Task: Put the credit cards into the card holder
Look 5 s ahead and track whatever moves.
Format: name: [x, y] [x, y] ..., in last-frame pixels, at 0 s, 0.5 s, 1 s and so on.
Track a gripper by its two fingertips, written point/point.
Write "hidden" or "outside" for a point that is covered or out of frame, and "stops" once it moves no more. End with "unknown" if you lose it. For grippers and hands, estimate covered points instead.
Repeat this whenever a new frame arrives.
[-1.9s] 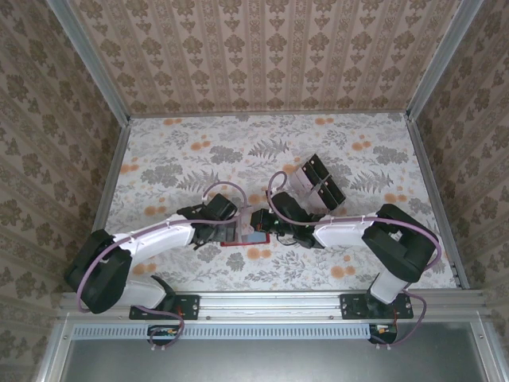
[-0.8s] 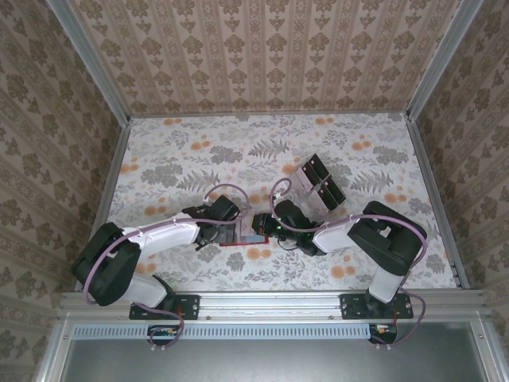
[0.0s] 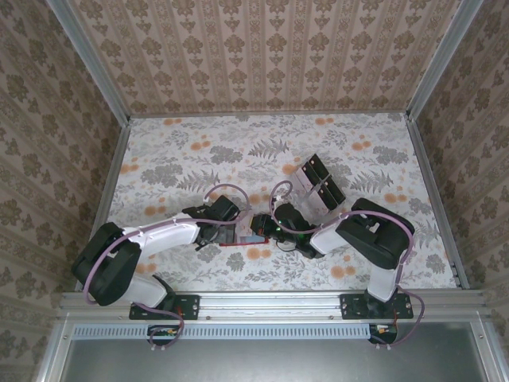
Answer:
robot's right gripper: [250, 222]/[251, 222] [253, 224]/[253, 224] [254, 222]/[254, 222] [253, 223]/[253, 224] [249, 226]/[250, 226] [250, 227]/[251, 227] [251, 227]/[251, 228] [247, 227]/[247, 227] [249, 229]/[249, 229] [249, 229]/[249, 229] [245, 231]/[245, 231]

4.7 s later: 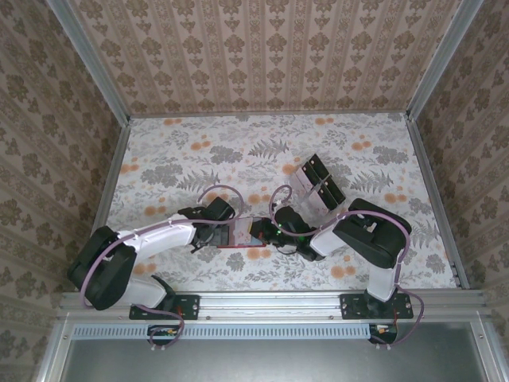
pale pink credit card: [243, 231] [241, 231] [239, 231] [241, 233] [243, 233] [241, 233] [236, 233] [232, 234] stops
robot's left gripper: [190, 234]/[218, 236] [191, 234]/[219, 236] [191, 234]/[219, 236] [189, 229]/[218, 229] [187, 227]/[215, 225] [190, 232]/[218, 232] [191, 235]/[219, 234] [188, 234]/[216, 232] [180, 225]/[208, 220] [183, 229]/[211, 223] [186, 229]/[213, 223]
robot's right gripper: [249, 229]/[249, 230] [245, 231]/[245, 232] [244, 231]/[244, 231] [239, 226]/[252, 229] [250, 224]/[253, 224] [253, 229]/[254, 229] [242, 230]/[243, 230] [238, 230]/[244, 230] [246, 222]/[258, 222] stops

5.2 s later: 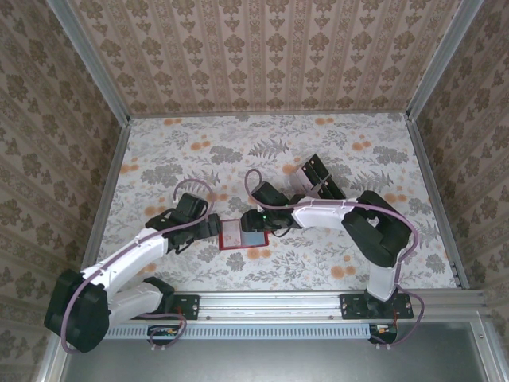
robot's left gripper: [186, 230]/[213, 224] [189, 232]/[215, 225] [188, 232]/[215, 225] [180, 236]/[207, 227] [178, 234]/[205, 224] [179, 222]/[206, 213] stops
robot's right gripper: [245, 226]/[257, 225] [238, 225]/[250, 225] [230, 224]/[242, 225] [217, 231]/[229, 232] [214, 228]/[227, 229] [217, 214]/[229, 215] [270, 175]/[283, 175] [288, 183]/[298, 180] [294, 185]/[303, 182] [297, 186]/[300, 185] [299, 184]/[299, 184]

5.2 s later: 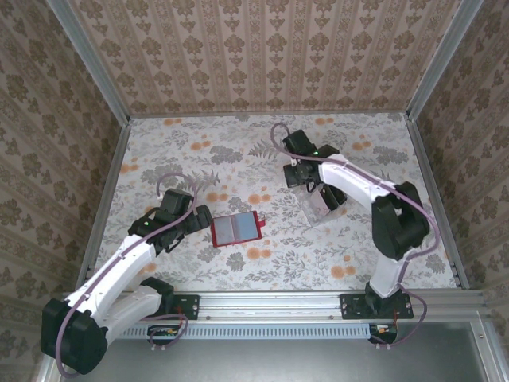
pale pink credit card: hidden [272, 190] [240, 217] [243, 224] [243, 225] [243, 224] [241, 221] [240, 220] [239, 220] [239, 223] [239, 226]
robot's left gripper: [176, 224]/[203, 215] [176, 227]/[204, 219] [180, 230]/[208, 223] [181, 232]/[209, 225] [185, 233]/[214, 229] [191, 234]/[219, 230] [189, 237]/[217, 233] stops
robot's right gripper: [296, 177]/[296, 177] [266, 194]/[267, 194] [244, 217]/[244, 217] [248, 224]/[249, 224] [248, 224]/[249, 224] [247, 222]/[248, 223] [245, 219]/[246, 219] [245, 219]/[245, 219] [244, 220]/[245, 220] [243, 222]/[244, 222] [244, 226]/[244, 226]

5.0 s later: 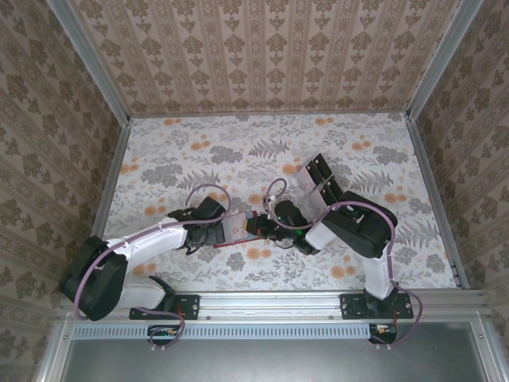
pale pink credit card: [239, 226] [236, 228] [233, 227] [235, 227] [234, 228] [233, 228] [226, 231] [222, 232] [222, 232] [223, 231] [227, 228]
robot's left gripper: [187, 239]/[215, 235] [187, 239]/[215, 235] [187, 239]/[215, 235] [182, 233]/[210, 225] [179, 240]/[206, 232] stops
robot's right gripper: [244, 226]/[244, 226] [240, 228]/[240, 228] [235, 226]/[238, 228] [231, 224]/[243, 226] [242, 222]/[245, 221] [241, 223]/[244, 223] [234, 226]/[236, 225] [226, 229]/[229, 228] [223, 229]/[230, 227] [237, 224]/[242, 223] [242, 221]/[246, 221]

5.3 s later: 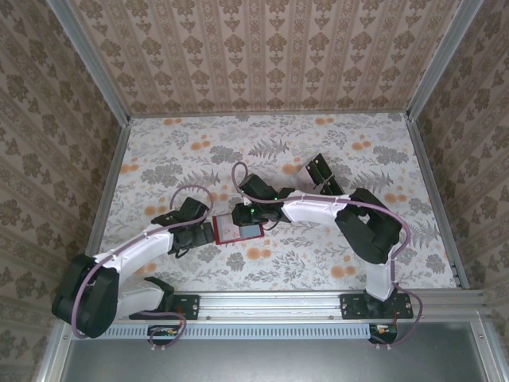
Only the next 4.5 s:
robot's right gripper: [235, 219]/[239, 219] [237, 224]/[240, 224] [234, 224]/[236, 224] [228, 224]/[231, 223] [229, 220]/[236, 220] [247, 226]/[251, 226] [242, 224]/[244, 224] [241, 231]/[243, 231] [237, 234]/[238, 234] [231, 236]/[232, 236]

